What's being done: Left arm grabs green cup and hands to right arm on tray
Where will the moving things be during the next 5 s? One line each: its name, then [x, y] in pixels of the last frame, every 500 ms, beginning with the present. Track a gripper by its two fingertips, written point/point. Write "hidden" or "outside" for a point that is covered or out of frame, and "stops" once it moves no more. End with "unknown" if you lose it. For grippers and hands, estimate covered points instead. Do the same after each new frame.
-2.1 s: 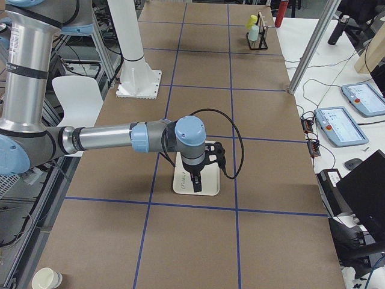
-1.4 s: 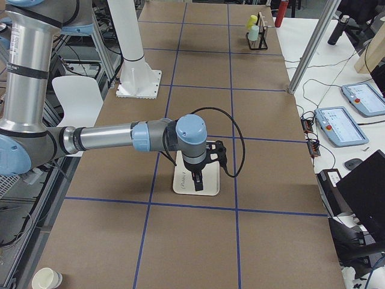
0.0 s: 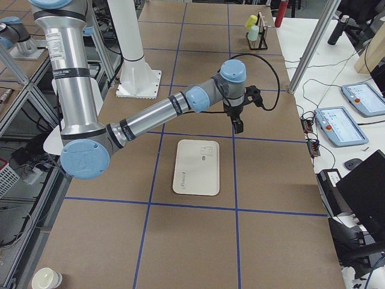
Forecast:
pale green cup: [254, 33] [254, 33] [254, 33] [254, 33] [254, 33] [254, 33] [255, 29] [257, 23] [254, 15] [251, 10] [246, 14]
robot's left gripper: outside/[240, 1] [250, 11]/[249, 17] [255, 20]/[255, 26] [256, 25]/[255, 33] [255, 27]/[254, 35] [254, 29]/[253, 36] [255, 28]/[254, 34] [257, 21]/[256, 27] [254, 10]/[254, 14] [250, 6]/[250, 9] [244, 14]/[246, 14]
robot's right gripper: [230, 117]/[237, 133] [229, 111]/[236, 126] [228, 110]/[235, 125] [228, 110]/[234, 125] [228, 110]/[234, 125] [228, 110]/[234, 125] [228, 110]/[234, 125] [228, 110]/[234, 125] [228, 108]/[234, 123] [229, 94]/[232, 110] [230, 74]/[230, 91]

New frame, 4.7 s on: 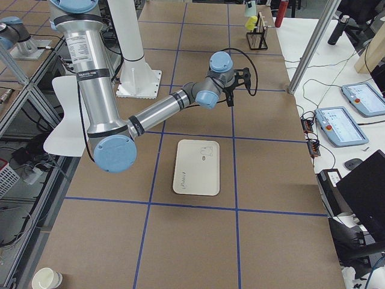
pale green cup: [250, 9] [243, 18] [229, 23] [213, 29] [207, 25] [203, 19] [201, 20] [199, 21] stops
robot's left gripper: [248, 7]/[249, 9] [241, 18]/[242, 17] [226, 27]/[228, 23] [211, 31]/[213, 26] [206, 25]/[209, 18] [201, 22]/[205, 14] [196, 22]/[200, 14] [195, 23]/[199, 15] [194, 24]/[198, 16] stops
robot's right gripper: [230, 85]/[232, 102] [229, 65]/[227, 83] [220, 50]/[216, 67] [205, 30]/[202, 48] [196, 23]/[194, 40] [194, 18]/[191, 33] [195, 15]/[192, 30] [196, 12]/[194, 28] [199, 9]/[197, 25] stops

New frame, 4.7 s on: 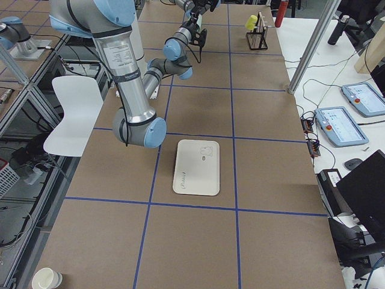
pale green cup: [197, 22] [197, 22] [196, 22] [196, 22] [196, 23] [197, 24] [198, 25] [200, 27] [212, 42] [222, 60] [227, 83]
robot's left gripper: [193, 25]/[196, 17] [192, 25]/[196, 17] [192, 25]/[196, 18] [192, 26]/[195, 18] [191, 26]/[195, 18] [190, 25]/[194, 17] [190, 26]/[194, 17] [188, 27]/[193, 15] [189, 28]/[193, 17] [199, 36]/[201, 28] [214, 31]/[214, 27]
robot's right gripper: [201, 9]/[199, 23] [200, 9]/[198, 24] [197, 10]/[195, 25] [198, 9]/[196, 24] [199, 12]/[198, 21] [199, 14]/[198, 20] [199, 16]/[199, 19] [201, 19]/[201, 20] [213, 36]/[213, 37] [228, 56]/[228, 57] [229, 79]/[229, 80]

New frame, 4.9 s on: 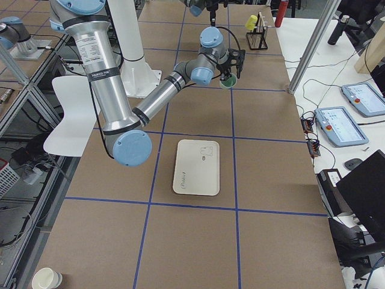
pale green cup: [228, 80] [221, 94] [215, 108] [208, 121] [203, 127] [198, 131] [200, 145] [202, 157] [201, 161] stops
robot's left gripper: [212, 33]/[212, 28] [220, 23]/[218, 23] [225, 11]/[221, 14] [220, 4]/[217, 8] outside/[213, 2] stops
robot's right gripper: [230, 74]/[230, 75] [224, 99]/[224, 100] [217, 113]/[217, 114] [209, 118]/[209, 119] [204, 119]/[204, 120] [197, 129]/[197, 130] [202, 142]/[202, 142] [203, 151]/[203, 152] [201, 151]/[202, 156] [197, 140]/[200, 154] [201, 143]/[204, 159]

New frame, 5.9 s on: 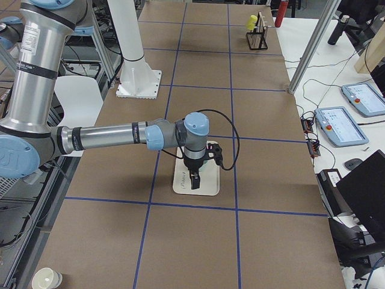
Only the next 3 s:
robot's right gripper: [190, 172]/[192, 190] [179, 180]/[179, 201] [176, 185]/[175, 206] stops

